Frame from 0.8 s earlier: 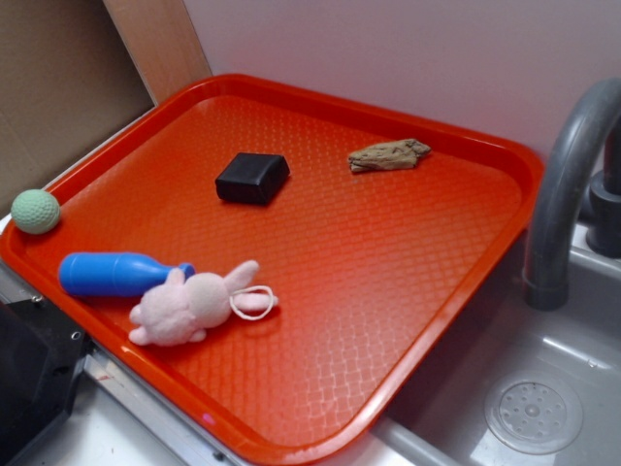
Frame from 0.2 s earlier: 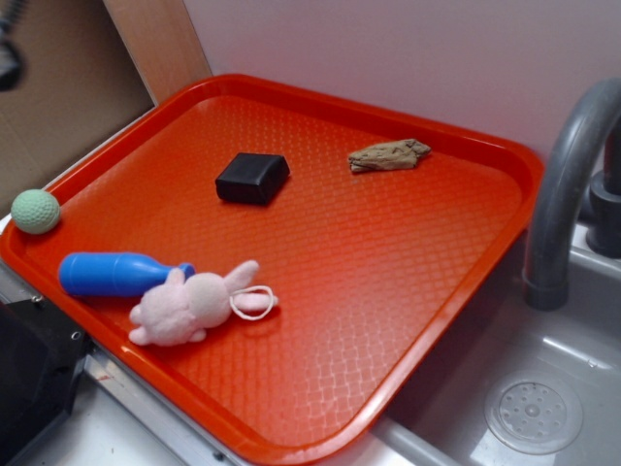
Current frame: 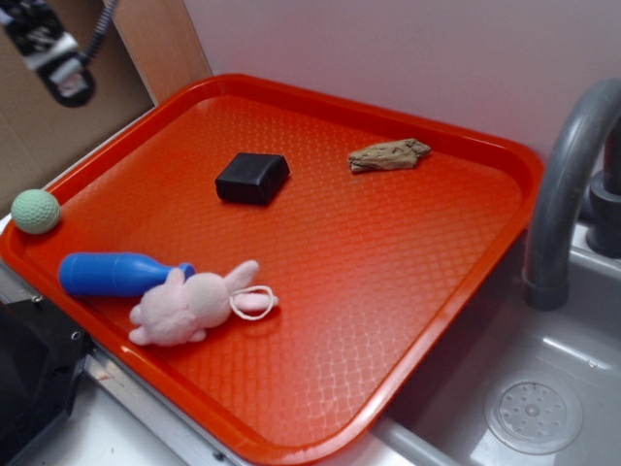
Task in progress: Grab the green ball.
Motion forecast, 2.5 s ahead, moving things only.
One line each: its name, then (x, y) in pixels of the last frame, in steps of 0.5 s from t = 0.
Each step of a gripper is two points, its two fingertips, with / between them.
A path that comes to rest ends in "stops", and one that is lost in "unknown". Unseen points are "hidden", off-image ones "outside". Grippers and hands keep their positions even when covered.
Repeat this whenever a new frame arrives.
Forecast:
green dimpled ball: (36, 212) (36, 212) (35, 214) (33, 219) (46, 144) (59, 67)
robot's right gripper: (58, 59)/(86, 93) (77, 125)/(83, 167) (42, 175)/(46, 218) (35, 212)/(38, 247) (40, 170)/(46, 198) (74, 60)/(96, 66)

